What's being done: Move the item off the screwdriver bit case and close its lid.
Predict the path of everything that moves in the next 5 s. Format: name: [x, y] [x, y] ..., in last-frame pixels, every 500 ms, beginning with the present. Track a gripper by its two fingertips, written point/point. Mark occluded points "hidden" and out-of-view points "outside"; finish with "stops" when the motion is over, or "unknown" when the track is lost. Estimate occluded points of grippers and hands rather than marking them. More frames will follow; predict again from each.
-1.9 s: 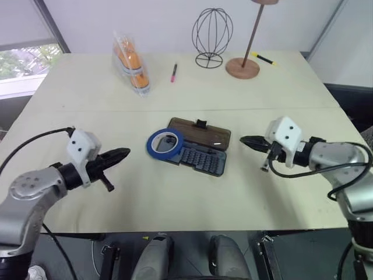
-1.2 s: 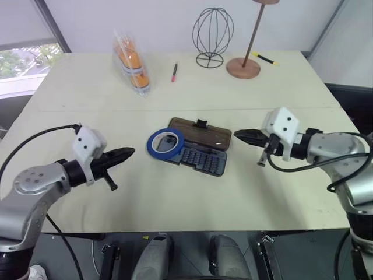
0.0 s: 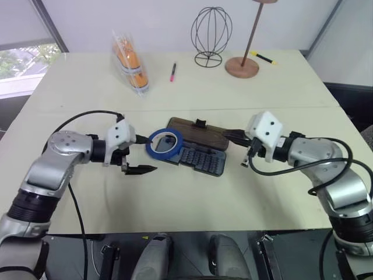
blue tape roll: [165, 144] [165, 144] [164, 145] [149, 143] [83, 125] [53, 141] [46, 146] stops
left gripper: [153, 141]/[157, 168] [165, 144]/[169, 168] [169, 148]/[173, 167] [156, 150]/[159, 158] [95, 127]/[100, 130] [60, 135]/[71, 137] [123, 126]/[141, 138] [146, 132]/[163, 149] [149, 137]/[165, 155] stops
right gripper: [222, 132]/[222, 134] [220, 130]/[220, 133] [221, 129]/[221, 131] [221, 128]/[221, 131] [216, 129]/[216, 131] [215, 131]/[215, 134] [215, 129]/[215, 132] [215, 130]/[215, 132] [216, 128]/[212, 135] [221, 119]/[209, 139] [219, 107]/[206, 128]

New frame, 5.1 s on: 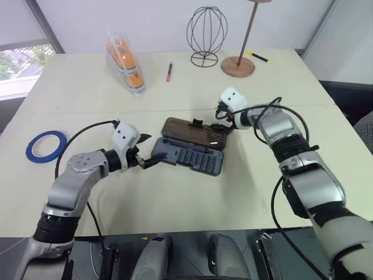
screwdriver bit case with tinted lid: [193, 146] [193, 146] [188, 139] [176, 150] [172, 156] [170, 159] stops
left gripper: [152, 136]/[167, 154] [150, 136]/[166, 154] [155, 143]/[160, 150] [157, 146]/[158, 148] [157, 149]/[157, 151] [157, 150]/[158, 152] [157, 150]/[158, 152] [146, 170]/[146, 171] [149, 174]/[149, 176] [152, 173]/[152, 175] [153, 173]/[153, 175]
right gripper: [218, 104]/[205, 125] [217, 116]/[213, 130] [215, 125]/[214, 131] [200, 127]/[200, 129] [190, 128]/[190, 130] [185, 128]/[185, 130] [190, 119]/[191, 139] [190, 116]/[191, 141] [189, 115]/[189, 138] [191, 121]/[187, 142] [193, 122]/[188, 139]

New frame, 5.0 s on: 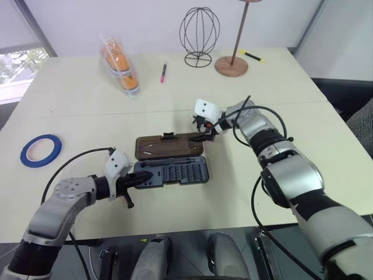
left gripper: [153, 173]/[153, 175] [153, 174]/[153, 176] [153, 174]/[153, 176] [153, 174]/[153, 176] [151, 174]/[151, 176] [153, 171]/[153, 173] [157, 167]/[157, 169] [158, 134]/[158, 136] [133, 115]/[134, 116] [142, 140]/[143, 142] [144, 140]/[145, 141]
right gripper: [193, 122]/[188, 139] [191, 129]/[189, 132] [192, 129]/[188, 144] [191, 132]/[187, 141] [191, 133]/[190, 136] [191, 132]/[192, 135] [193, 131]/[193, 134] [194, 131]/[194, 134] [193, 131]/[193, 134] [193, 131]/[193, 134] [197, 128]/[197, 134]

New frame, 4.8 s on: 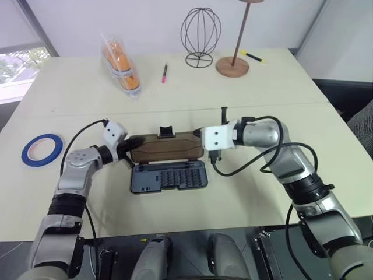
screwdriver bit case with tinted lid: [168, 162] [169, 164] [170, 166] [171, 170] [173, 175] [174, 180] stops
left gripper: [145, 138]/[145, 139] [144, 143]/[145, 144] [144, 148]/[145, 149] [146, 154]/[146, 156] [148, 162]/[148, 164] [150, 170]/[150, 171] [159, 154]/[159, 156] [168, 141]/[168, 142] [176, 144]/[175, 146] [180, 151]/[179, 153] [180, 157]/[179, 159]
right gripper: [193, 131]/[193, 134] [203, 122]/[203, 135] [214, 113]/[213, 135] [221, 108]/[219, 136] [220, 110]/[216, 137] [219, 113]/[213, 139] [197, 143]/[194, 159] [174, 178]/[175, 180] [175, 191]/[176, 193] [175, 197]/[175, 200] [176, 197]/[177, 200]

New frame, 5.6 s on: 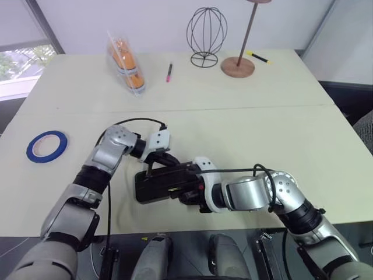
screwdriver bit case with tinted lid: [174, 180] [173, 181] [176, 191] [177, 193] [177, 193] [177, 193] [177, 193] [177, 192] stops
left gripper: [181, 164]/[180, 166] [179, 163]/[178, 165] [184, 171]/[183, 173] [185, 166]/[184, 167] [184, 157]/[183, 159] [184, 156]/[184, 157] [186, 156]/[185, 158] [187, 158]/[186, 160] [188, 159]/[188, 161] [195, 164]/[194, 165] [194, 163]/[193, 164]
right gripper: [178, 198]/[179, 200] [176, 194]/[177, 196] [172, 175]/[173, 177] [170, 172]/[171, 175] [169, 175]/[170, 177] [170, 188]/[171, 191] [171, 206]/[171, 208] [171, 208]/[171, 210] [172, 205]/[173, 208] [175, 203]/[175, 205] [178, 202]/[178, 205]

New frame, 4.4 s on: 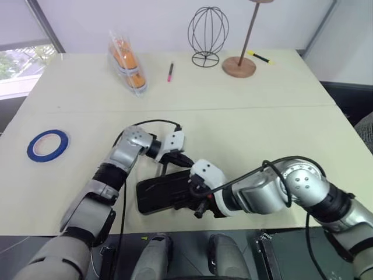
screwdriver bit case with tinted lid: [177, 190] [177, 190] [177, 190] [176, 190] [176, 190] [175, 187] [174, 184] [172, 183] [170, 184] [170, 179] [172, 173]
left gripper: [195, 164]/[194, 166] [195, 163]/[194, 164] [191, 162]/[189, 164] [189, 167]/[188, 168] [187, 171]/[186, 173] [188, 171]/[186, 172] [188, 168]/[187, 170] [186, 167]/[184, 169] [181, 167]/[180, 169] [177, 157]/[176, 159] [173, 144]/[173, 146]
right gripper: [174, 203]/[174, 205] [179, 202]/[180, 205] [174, 202]/[174, 204] [172, 203]/[172, 205] [170, 203]/[170, 206] [168, 199]/[168, 202] [166, 195]/[166, 198] [167, 197]/[167, 199] [166, 199]/[166, 201] [178, 192]/[178, 194] [192, 182]/[192, 185]

